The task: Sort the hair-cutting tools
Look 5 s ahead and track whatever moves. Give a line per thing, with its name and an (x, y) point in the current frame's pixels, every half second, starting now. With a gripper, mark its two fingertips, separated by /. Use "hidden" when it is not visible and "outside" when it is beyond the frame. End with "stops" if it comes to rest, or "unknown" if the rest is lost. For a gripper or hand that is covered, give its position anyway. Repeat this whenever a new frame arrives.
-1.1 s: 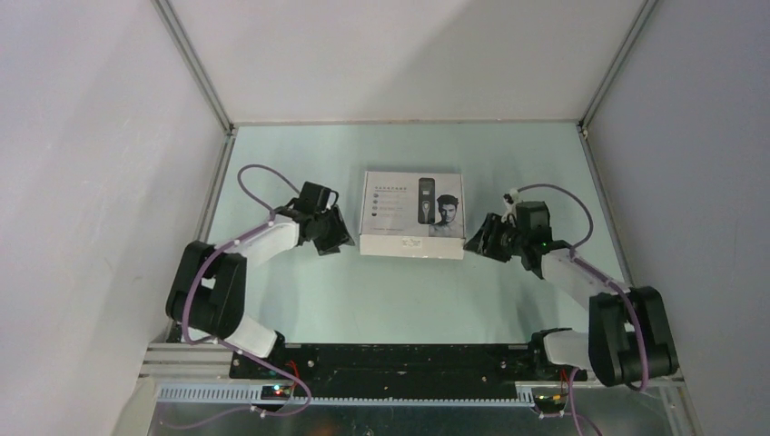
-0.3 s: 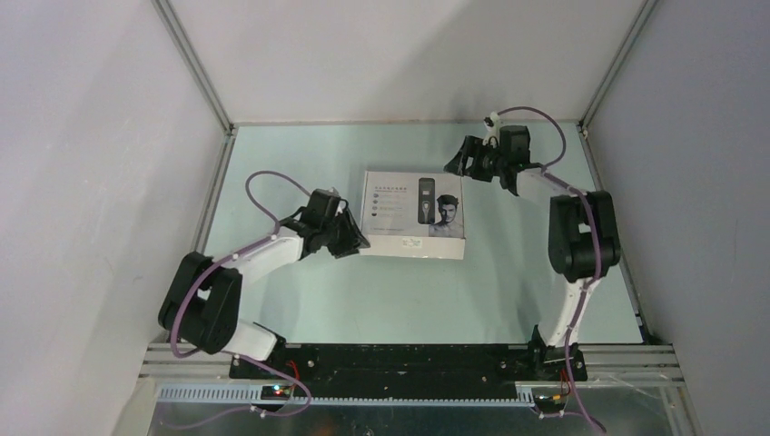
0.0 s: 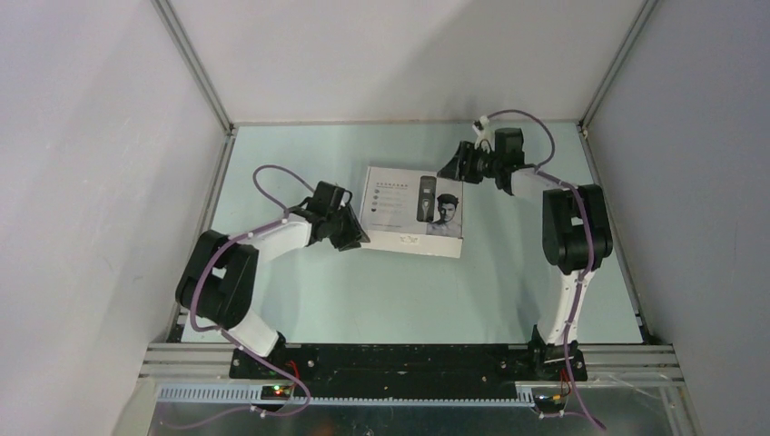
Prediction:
white hair clipper box: (411, 211) (410, 208) (410, 208) (409, 209) (399, 211) (400, 224) (401, 228) (400, 230) (403, 238) stops
robot's left gripper: (360, 243)/(367, 239) (352, 238)/(359, 233) (348, 233)/(357, 227) (345, 242)/(353, 237) (344, 231)/(351, 226) (353, 244)/(361, 240) (352, 265)/(362, 263) (355, 283)/(367, 281) (361, 295)/(373, 291) (338, 243)/(348, 237) (340, 218)/(347, 214)
robot's right gripper: (438, 175)/(448, 177) (439, 232)/(447, 235) (459, 169)/(472, 174) (444, 171)/(454, 176) (438, 196)/(446, 200) (435, 234)/(442, 238) (435, 240)/(442, 244) (435, 240)/(442, 244) (439, 248)/(447, 252) (440, 223)/(452, 229) (427, 201)/(438, 208)

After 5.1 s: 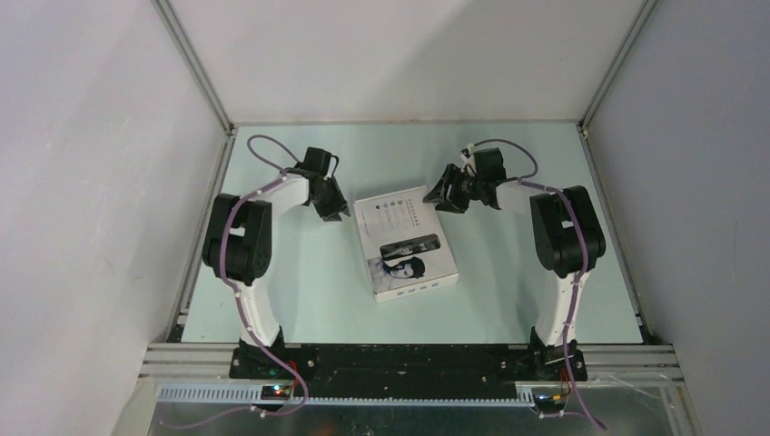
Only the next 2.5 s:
robot's left gripper: (341, 218)/(348, 214) (346, 216)/(355, 211) (341, 238)/(354, 232) (353, 261)/(366, 256) (352, 254)/(368, 247) (267, 192)/(301, 177)
robot's right gripper: (425, 200)/(435, 207) (421, 199)/(431, 205) (434, 210)/(446, 216) (432, 234)/(444, 240) (457, 220)/(469, 228) (518, 189)/(542, 200)

